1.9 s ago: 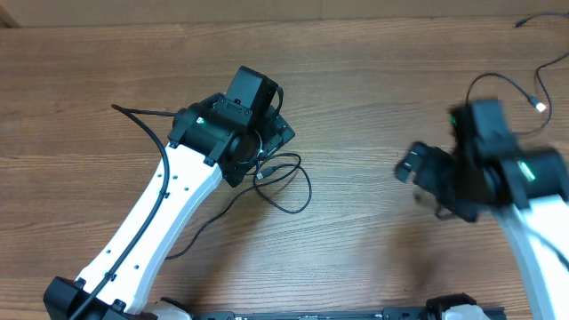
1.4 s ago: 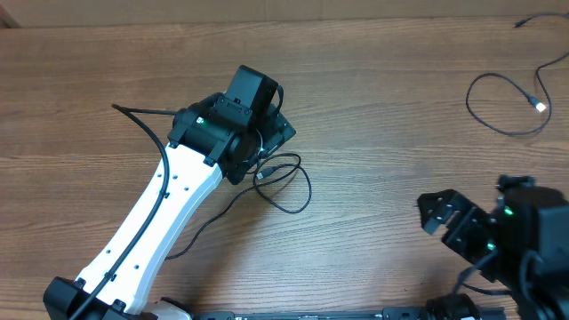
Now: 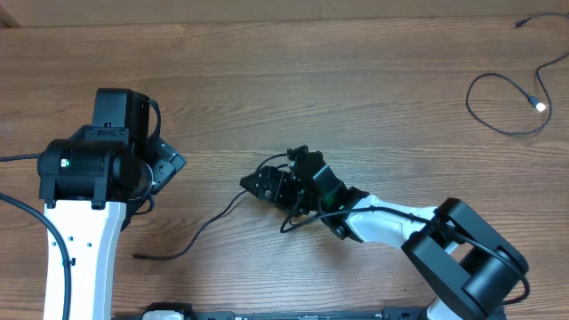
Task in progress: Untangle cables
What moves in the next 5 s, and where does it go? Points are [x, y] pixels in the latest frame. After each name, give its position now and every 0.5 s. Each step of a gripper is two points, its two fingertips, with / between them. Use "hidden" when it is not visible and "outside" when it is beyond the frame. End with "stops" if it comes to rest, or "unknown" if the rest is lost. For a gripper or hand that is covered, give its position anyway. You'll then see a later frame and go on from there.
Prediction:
black USB cable: [252, 196] [253, 194] [254, 193] [285, 181] [402, 92] [423, 68] [429, 67] [436, 65] stops
robot's right gripper: [244, 182]/[267, 195] [248, 171]/[264, 181] [270, 172]/[275, 175] [310, 150]/[310, 150] [412, 49]/[412, 49] outside [424, 46]/[456, 47] [436, 25]/[485, 28] [486, 53]/[555, 59] [498, 183]/outside [476, 240]/[545, 247]

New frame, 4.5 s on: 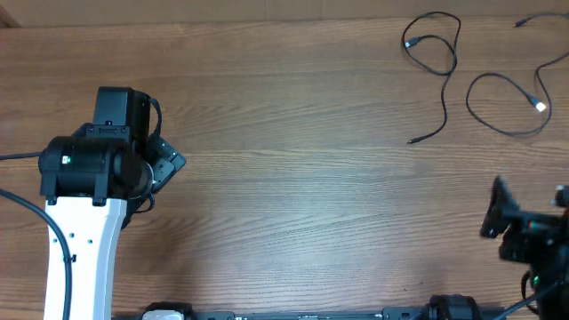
robot's right gripper: [498, 183]/outside [476, 240]/[545, 247] [476, 240]/[545, 247] [476, 237]/[544, 244] [547, 168]/outside [518, 199]/outside [487, 168]/[554, 180] [441, 171]/[494, 179] [437, 174]/[489, 182] stops

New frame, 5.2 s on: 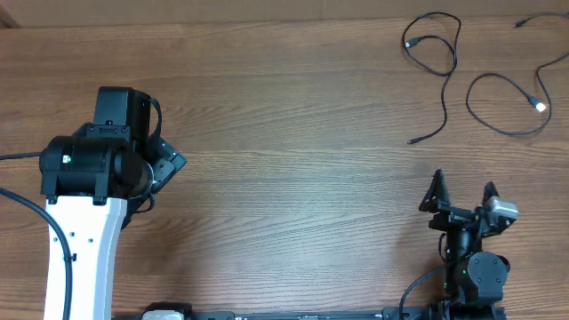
robot's left gripper: [129, 206]/[167, 164] [129, 206]/[167, 164] [129, 206]/[167, 164] [129, 206]/[167, 164] [129, 206]/[167, 164] [129, 206]/[167, 164] [129, 206]/[167, 164] [128, 206]/[166, 165] [91, 268]/[125, 223] outside outside
robot's right gripper: [440, 172]/[486, 183] [435, 173]/[480, 182] [432, 174]/[479, 181] [432, 174]/[480, 181] [430, 175]/[481, 179] stops

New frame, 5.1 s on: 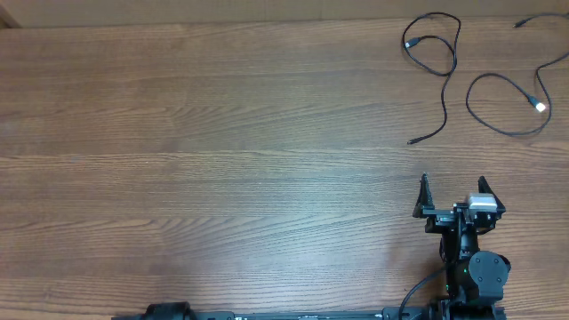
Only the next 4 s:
robot's left gripper: outside outside outside [65, 294]/[84, 266] [123, 186]/[166, 175] [148, 189]/[195, 185] stops

